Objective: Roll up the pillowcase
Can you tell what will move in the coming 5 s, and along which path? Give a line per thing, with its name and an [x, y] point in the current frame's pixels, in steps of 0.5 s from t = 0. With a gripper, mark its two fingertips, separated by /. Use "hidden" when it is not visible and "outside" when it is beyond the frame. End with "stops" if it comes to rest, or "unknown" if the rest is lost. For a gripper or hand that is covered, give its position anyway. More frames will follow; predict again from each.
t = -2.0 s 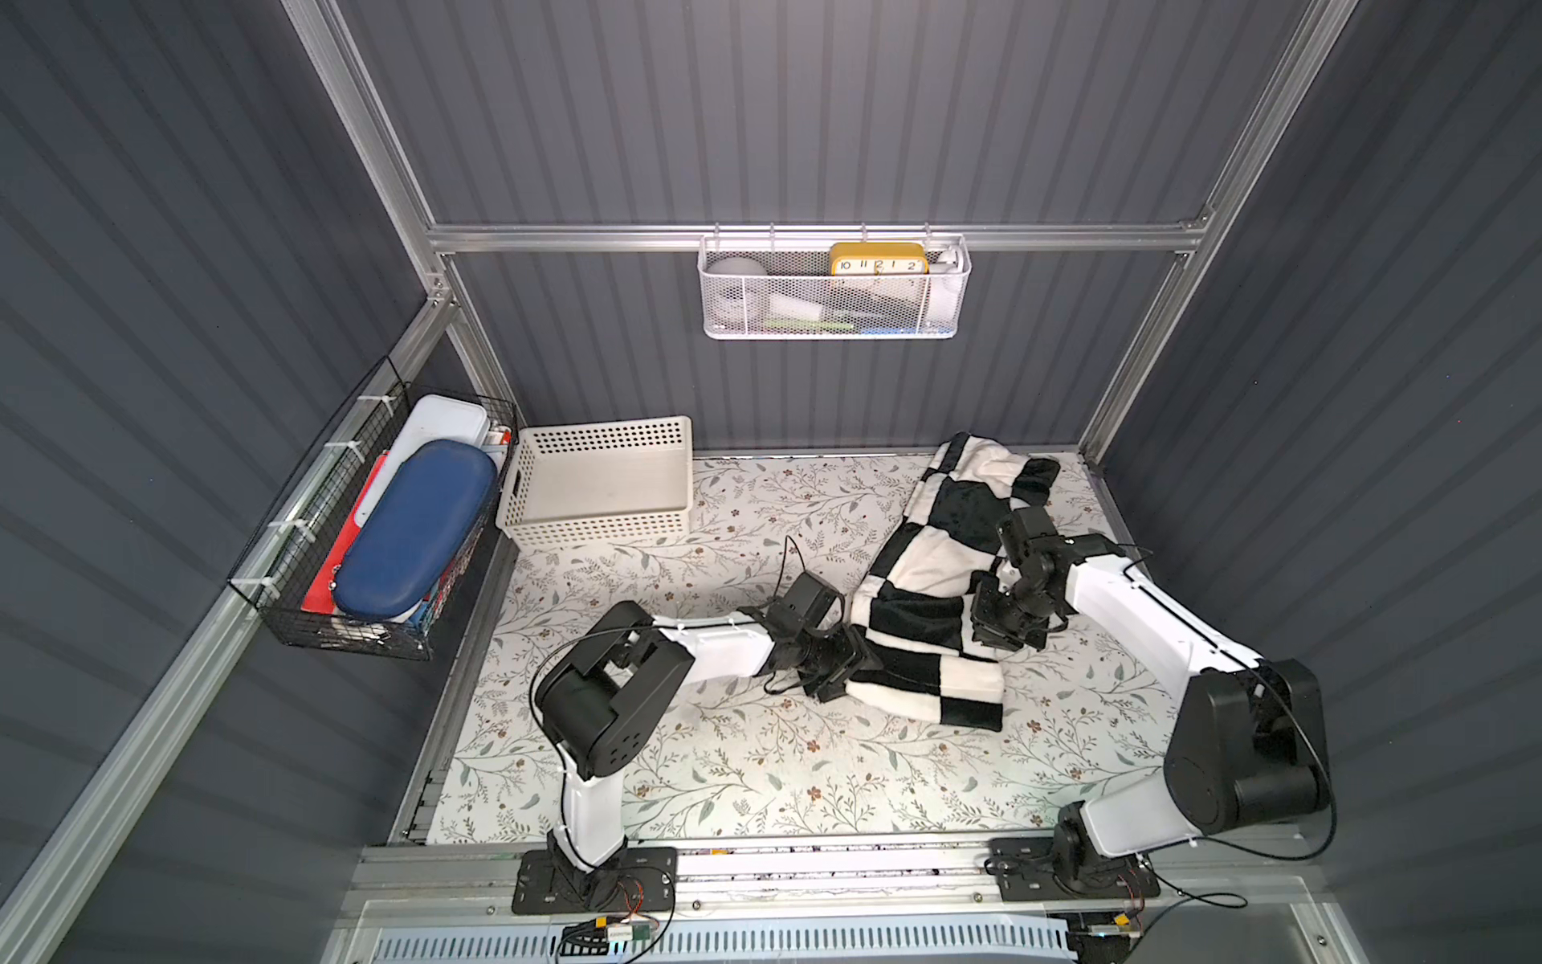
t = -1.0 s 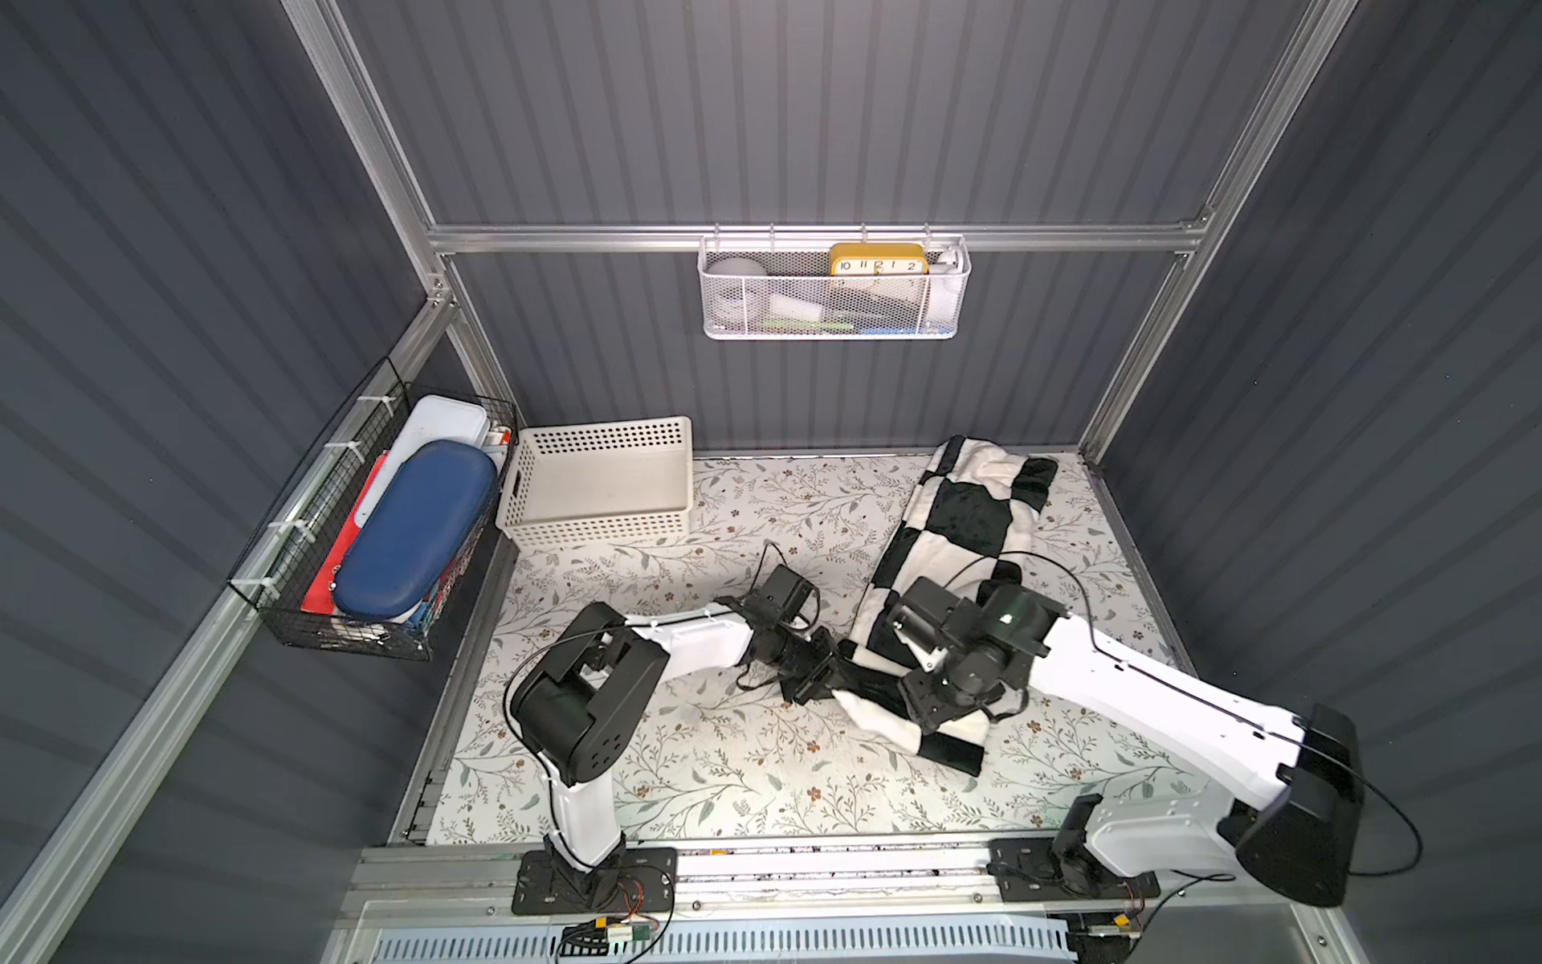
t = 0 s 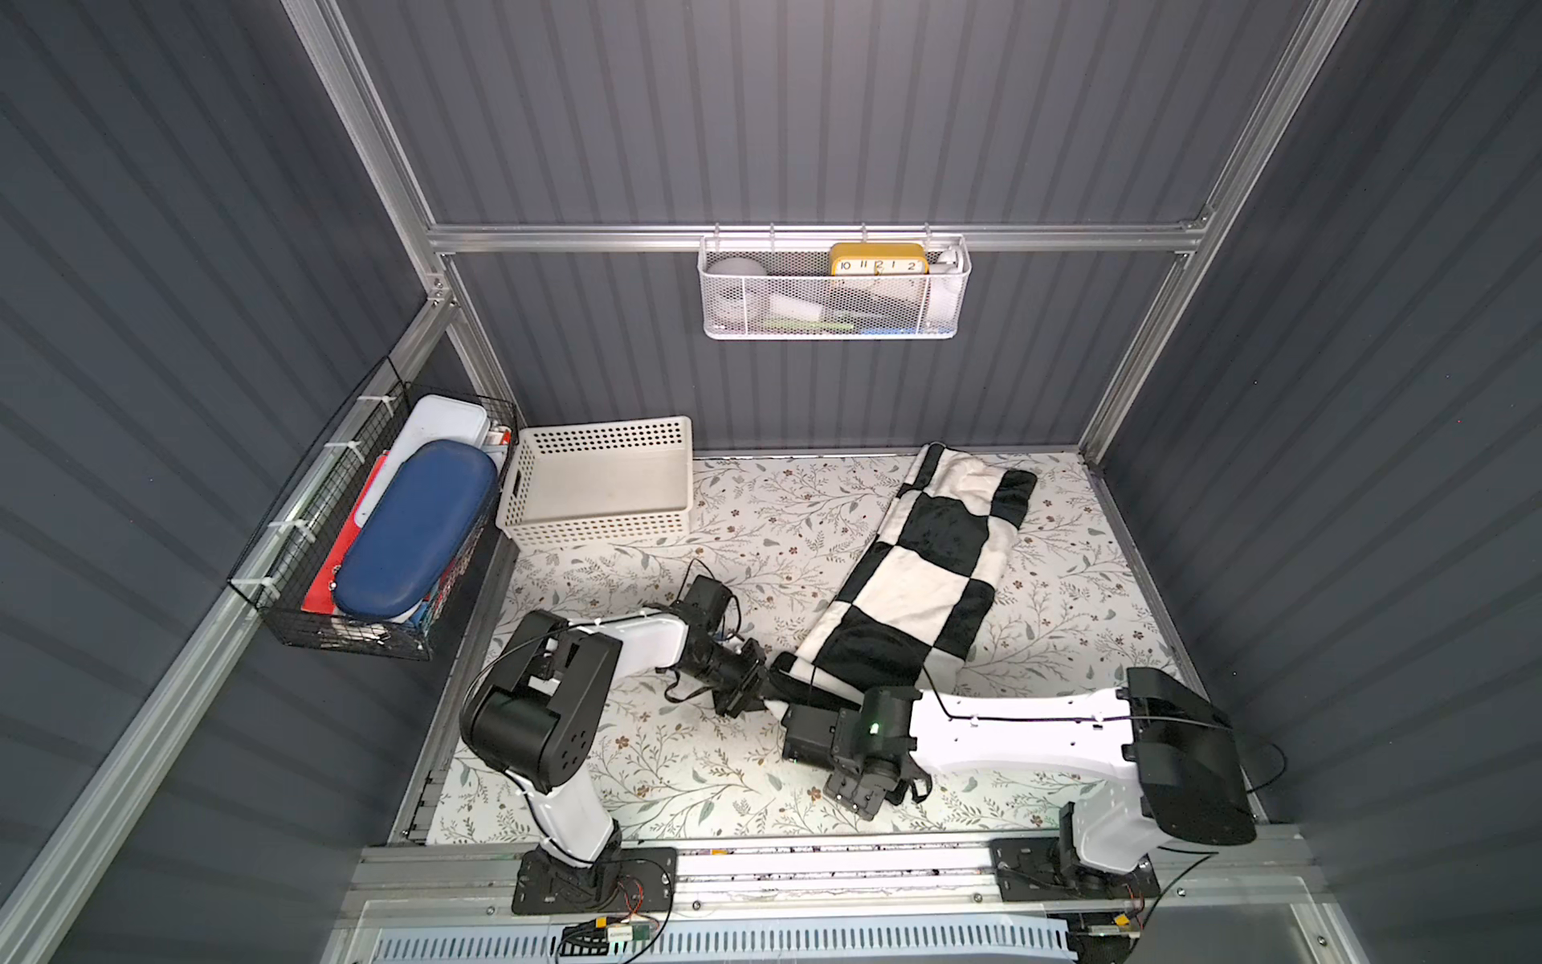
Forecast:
robot's left gripper: [786, 706]/[789, 703] [784, 708]/[787, 704] [781, 702]/[798, 680] [779, 685]/[804, 657] [743, 688]/[771, 659] [731, 724]/[757, 690] [732, 726]/[755, 689] [740, 687]/[765, 652] [787, 672]/[818, 645] [770, 636]/[801, 612] [809, 665]/[833, 651]
robot's right gripper: [851, 789]/[870, 742] [855, 769]/[863, 751] [840, 762]/[846, 751] [839, 778]/[858, 748] [827, 790]/[845, 751] [833, 765]/[841, 748] [824, 759]/[828, 753] [834, 712]/[838, 711] [855, 705]/[862, 703] [859, 689]/[871, 687] [868, 684]/[892, 677]

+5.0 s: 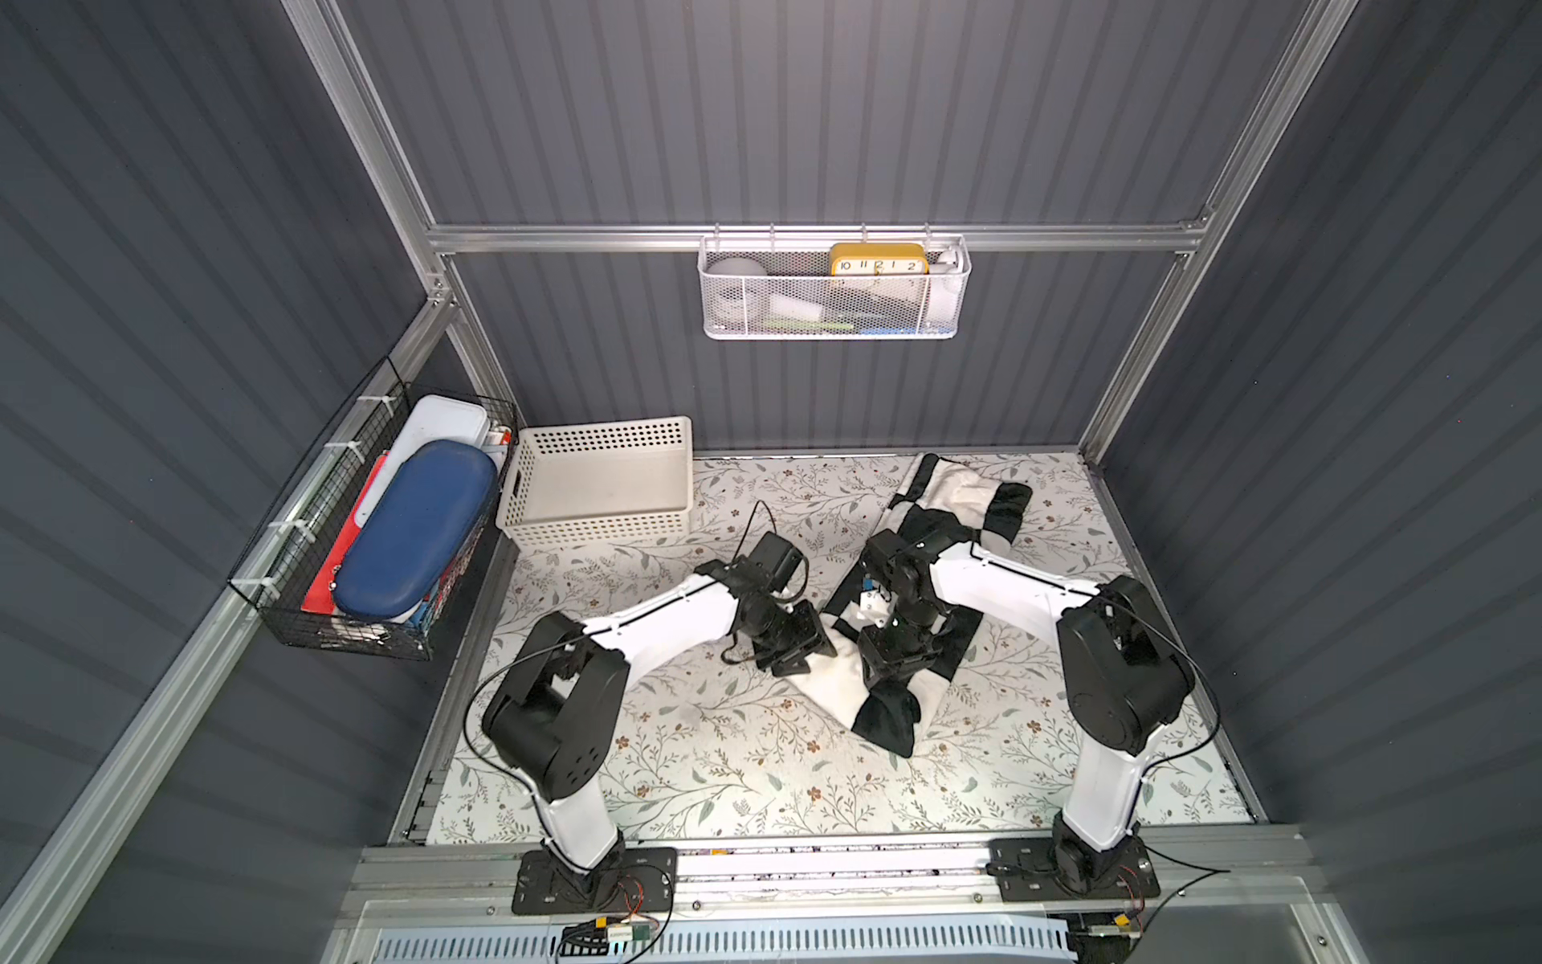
black and white checkered pillowcase: [913, 607] [913, 605] [913, 605] [913, 602] [913, 600] [889, 646] [896, 639] [901, 631] stops
robot's left gripper: [809, 665]/[833, 652] [818, 661]/[844, 647] [820, 665]/[848, 648] [816, 661]/[843, 642] [783, 646]/[812, 619] [773, 659]/[802, 632] [769, 648]/[800, 623] [776, 649]/[808, 629] [809, 660]/[842, 643] [818, 663]/[852, 647] [827, 650]/[860, 633]
robot's right gripper: [868, 684]/[892, 677] [865, 677]/[892, 657] [853, 731]/[877, 694] [855, 732]/[873, 695] [860, 715]/[868, 700] [827, 753]/[837, 744] [851, 716]/[865, 713] [865, 696]/[887, 693] [887, 670]/[910, 662] [898, 661]/[924, 651] [847, 716]/[876, 680]

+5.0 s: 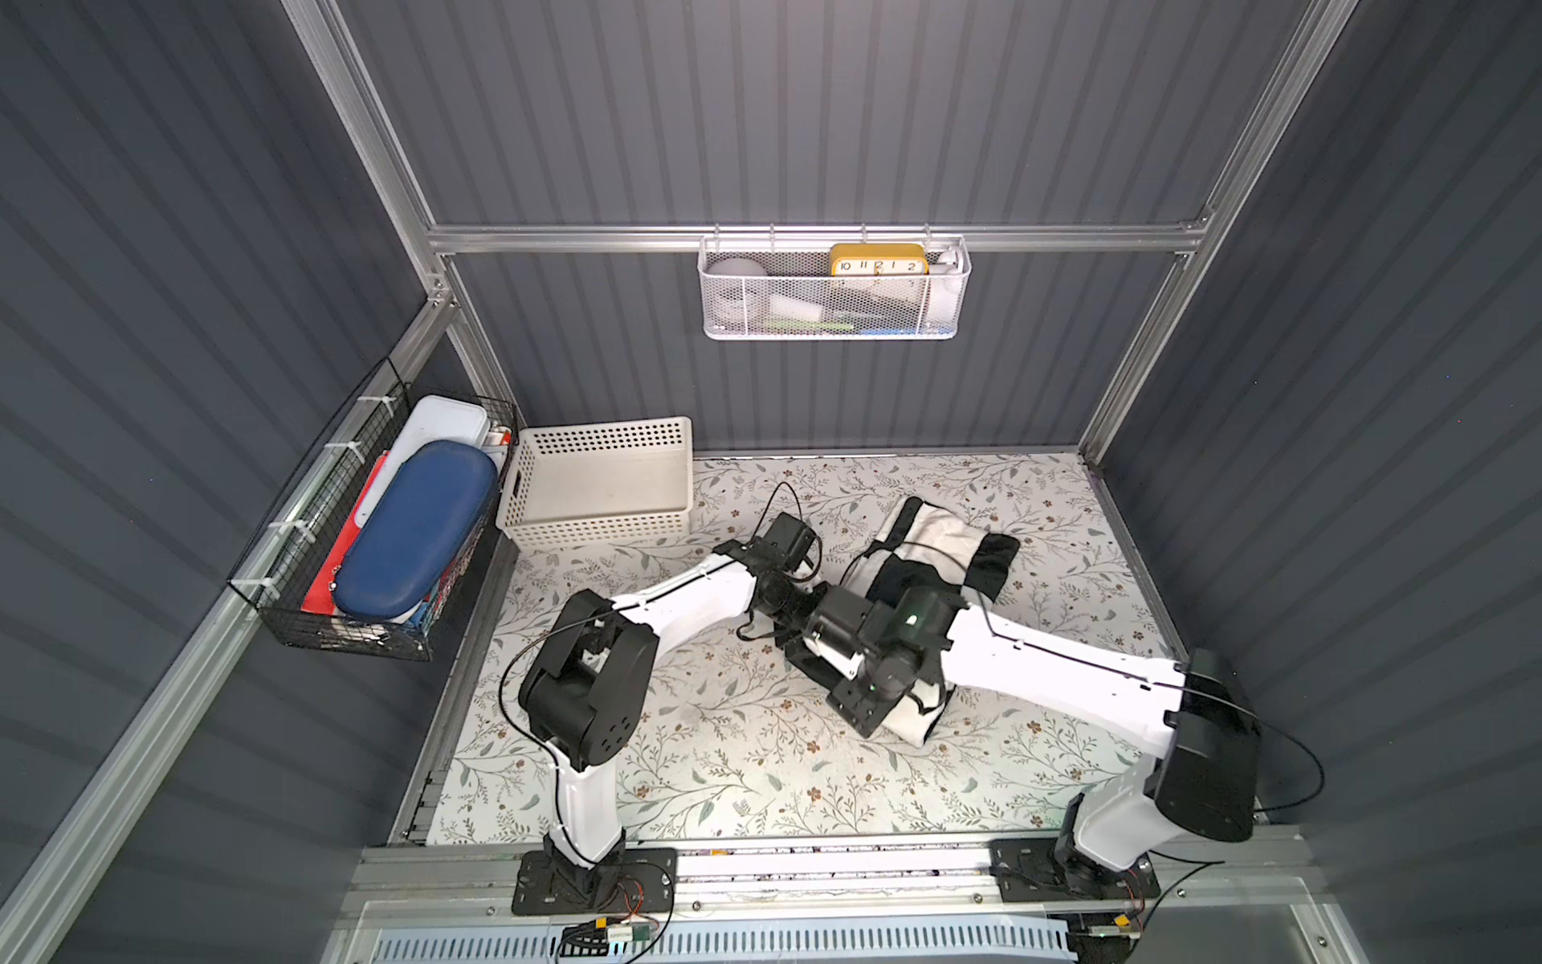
black and white checkered pillowcase: [908, 622] [906, 622] [906, 621] [906, 620] [879, 668] [876, 683] [888, 675] [899, 663] stops
robot's left gripper: [827, 650]/[860, 633] [821, 665]/[855, 648] [823, 661]/[855, 643] [806, 654]/[841, 632] [787, 648]/[822, 623] [782, 647]/[816, 623] [779, 631]/[815, 607] [794, 643]/[827, 624] [831, 637]/[865, 622] [841, 640]/[878, 624] [841, 644]/[877, 629]
robot's right gripper: [847, 716]/[876, 680] [855, 726]/[879, 682] [865, 726]/[884, 683] [875, 701]/[883, 686] [832, 753]/[843, 740] [855, 724]/[870, 718] [872, 703]/[894, 696] [907, 674]/[931, 665] [905, 671]/[930, 662] [912, 662]/[944, 649] [861, 708]/[891, 670]

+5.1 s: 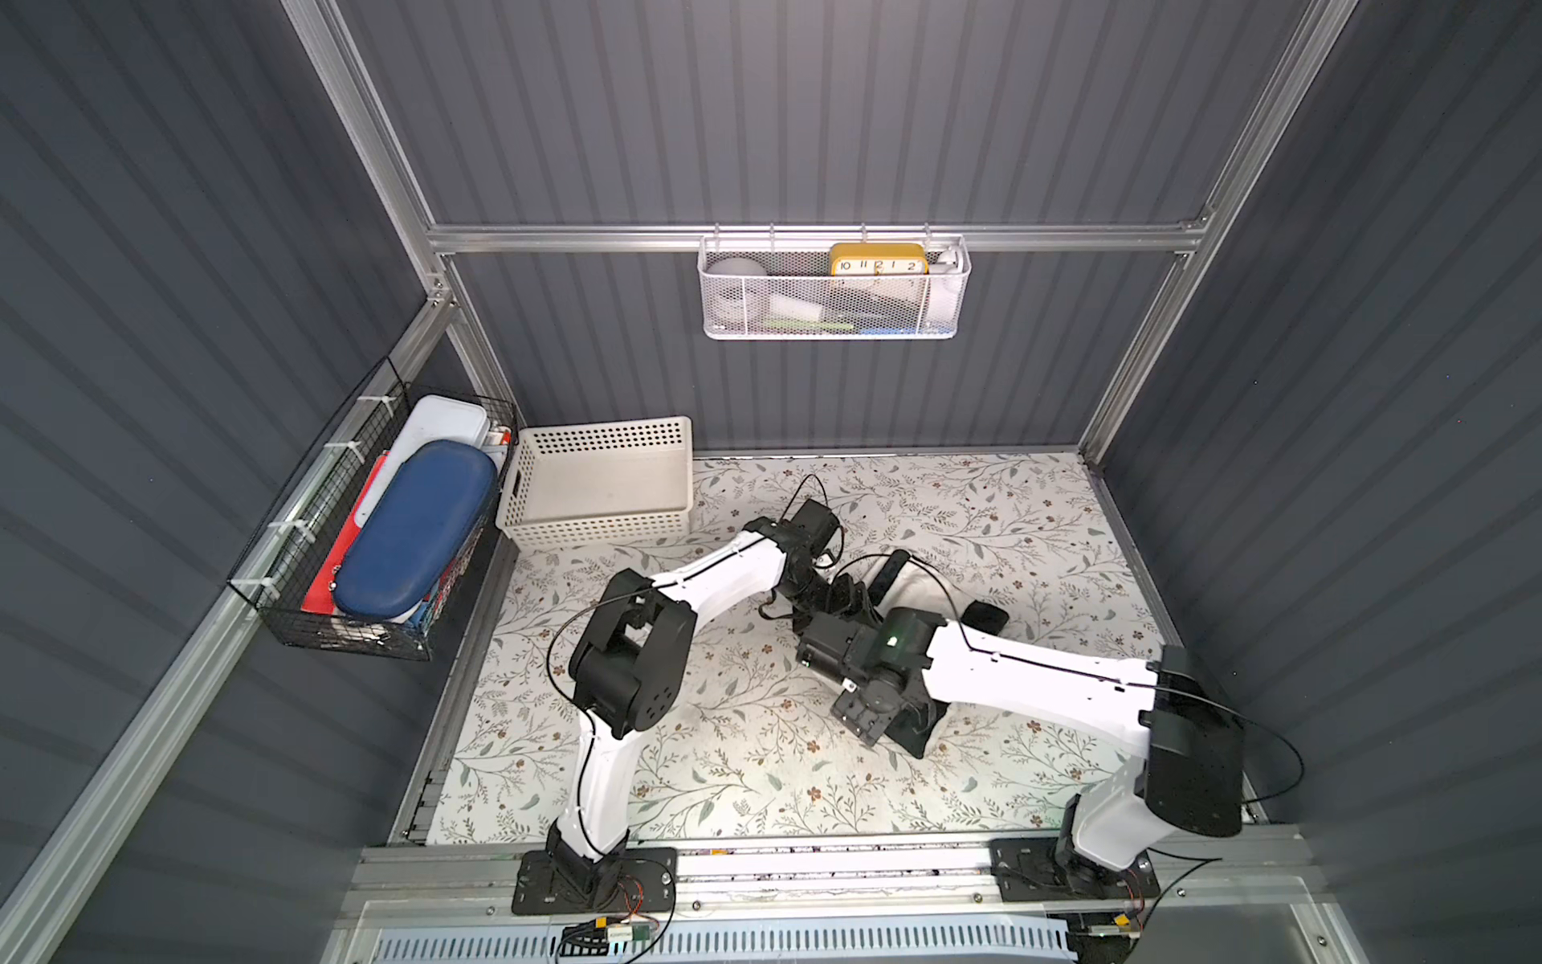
black and white checkered pillowcase: [903, 656] [903, 655] [903, 651] [887, 683] [891, 685] [901, 677] [911, 665] [918, 658] [920, 652] [927, 646] [930, 644]
robot's left gripper: [841, 646]/[878, 630] [841, 650]/[877, 634] [811, 641]/[847, 620] [791, 646]/[828, 624] [786, 638]/[824, 616] [792, 624]/[829, 602] [830, 632]/[869, 613] [856, 640]/[895, 623] [878, 608]/[916, 592] [895, 605]/[931, 589] [899, 600]/[936, 584]
robot's right gripper: [859, 718]/[887, 678] [878, 725]/[898, 682] [887, 710]/[897, 691] [854, 735]/[869, 721] [865, 724]/[886, 719] [895, 697]/[921, 688] [926, 662]/[955, 653] [925, 660]/[964, 652] [938, 649]/[978, 639] [952, 647]/[990, 637] [962, 609]/[1000, 603]

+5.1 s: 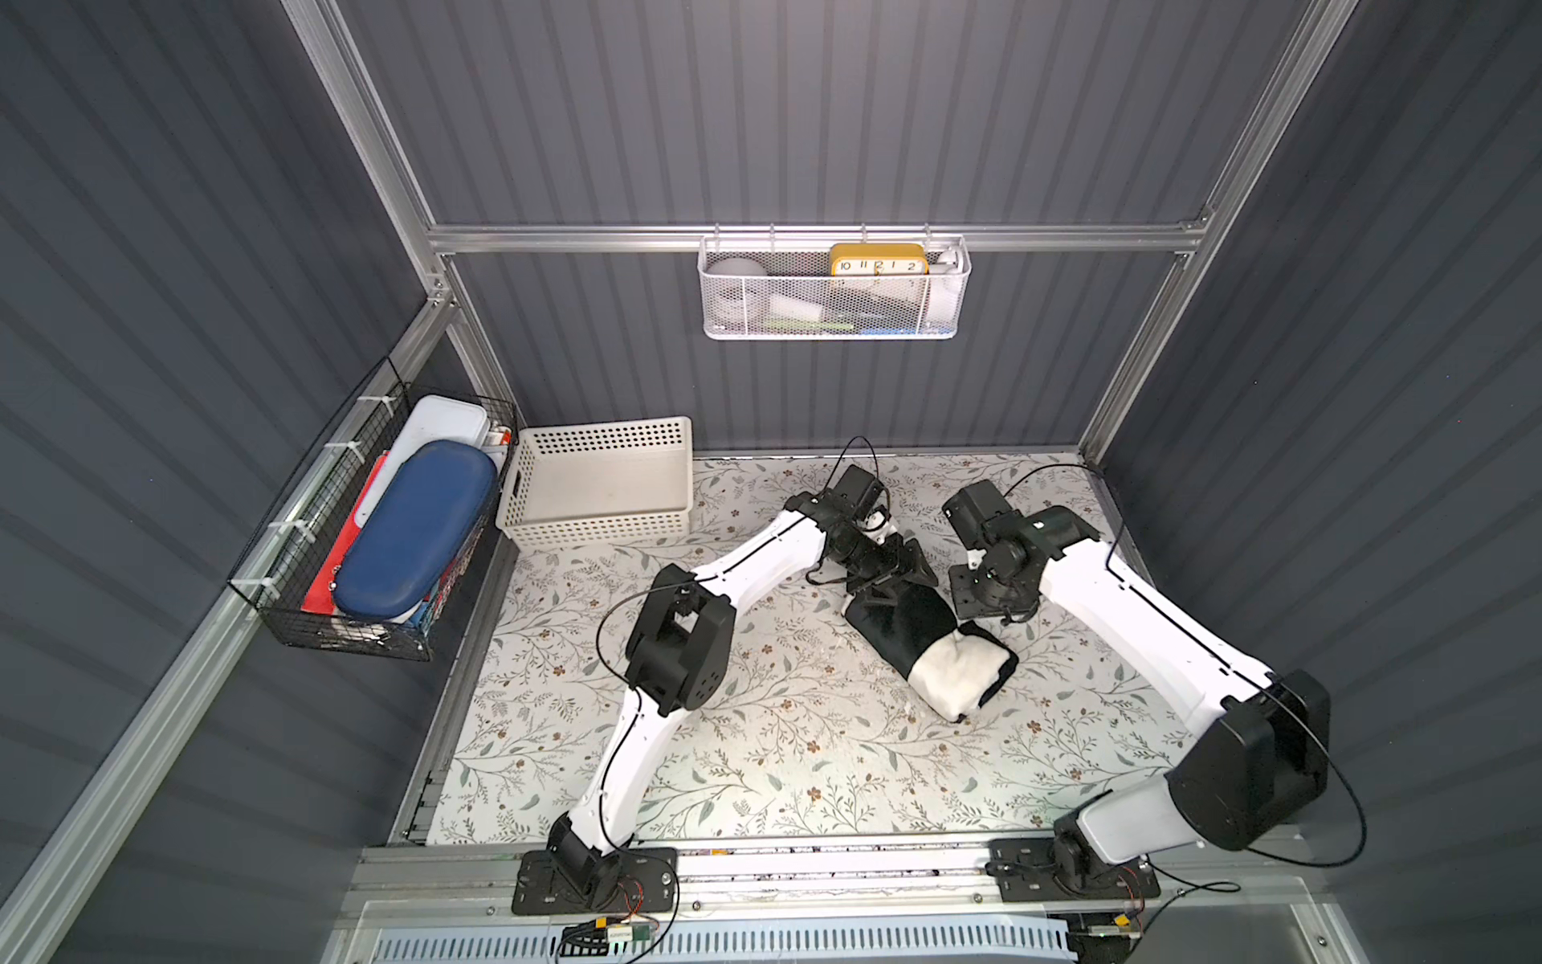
cream perforated plastic basket: [600, 482] [600, 482] [600, 482] [600, 482] [600, 482] [600, 483] [603, 497] [643, 530] [696, 559] stops
robot's left gripper: [899, 600]/[935, 584] [895, 603]/[933, 586] [803, 513]/[852, 494] [691, 494]/[741, 485] [674, 477]/[724, 469] [677, 495]/[713, 491] [693, 515]/[698, 514] [778, 570]/[783, 570] [773, 612]/[824, 606] [807, 578]/[862, 567] [857, 677]/[910, 676]
robot's right gripper: [963, 605]/[991, 601] [943, 660]/[943, 660] [945, 658]/[945, 658] [944, 658]/[944, 658] [943, 658]/[943, 658] [943, 658]/[943, 658] [943, 658]/[943, 658] [943, 658]/[943, 658] [937, 656]/[947, 657] [939, 647]/[955, 648] [947, 638]/[965, 639]

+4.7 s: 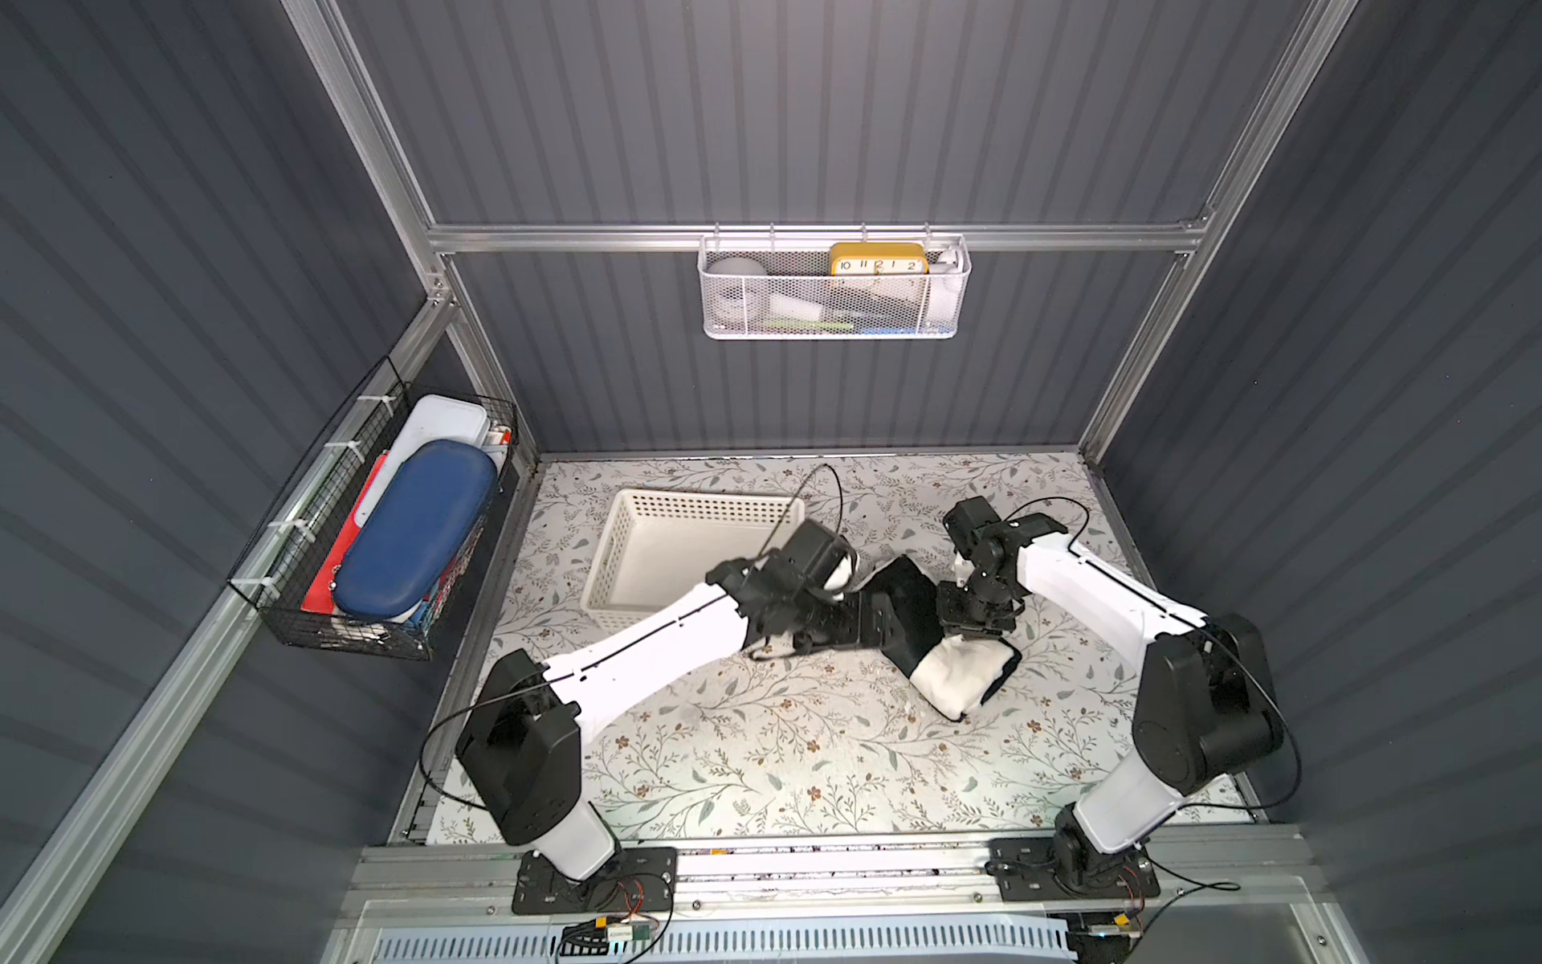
black and white checkered pillowcase: [935, 639] [939, 634] [944, 631] [950, 629] [958, 626] [960, 617] [945, 595] [920, 533] [842, 505] [786, 521] [755, 543]
robot's left gripper: [842, 637]/[897, 633] [866, 669]/[917, 668] [880, 639]/[925, 630] [897, 632]/[937, 617] [927, 620]/[955, 608] [939, 607]/[944, 606] [932, 586]/[938, 586] [910, 511]/[916, 512] [791, 473]/[798, 472] [775, 511]/[779, 511] [748, 533]/[752, 533]
robot's right gripper: [944, 634]/[963, 635] [949, 635]/[969, 636] [953, 631]/[973, 634] [953, 631]/[970, 634] [958, 629]/[975, 632] [960, 625]/[979, 629] [988, 598]/[1014, 606] [1008, 593]/[1034, 603] [1001, 593]/[1026, 602] [993, 595]/[1016, 604] [987, 598]/[1010, 606]

